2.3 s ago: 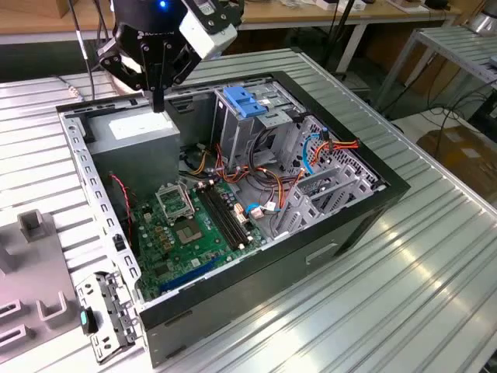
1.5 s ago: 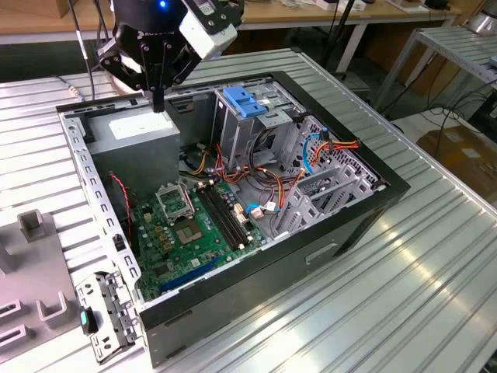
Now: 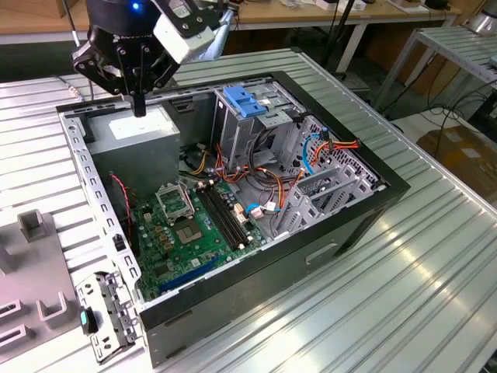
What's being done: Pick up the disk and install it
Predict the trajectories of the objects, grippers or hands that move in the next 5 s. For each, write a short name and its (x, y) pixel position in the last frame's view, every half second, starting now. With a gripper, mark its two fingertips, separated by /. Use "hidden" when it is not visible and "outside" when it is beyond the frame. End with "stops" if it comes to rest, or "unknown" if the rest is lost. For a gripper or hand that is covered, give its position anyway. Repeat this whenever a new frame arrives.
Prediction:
gripper: (140, 115)/(140, 115) (129, 118)/(129, 118) (117, 122)/(116, 122) (106, 125)/(105, 125) (96, 129)/(95, 129) (87, 131)/(87, 131) (75, 135)/(75, 136) (67, 138)/(66, 138) (56, 142)/(55, 142) (43, 146)/(43, 146) (34, 149)/(33, 149)

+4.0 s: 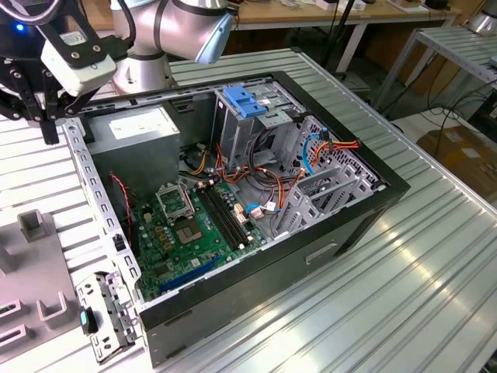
gripper: (56, 142)/(55, 142) (43, 146)/(43, 146) (34, 149)/(33, 149) (24, 152)/(23, 152) (13, 155)/(12, 155) (1, 159)/outside outside outside outside outside outside

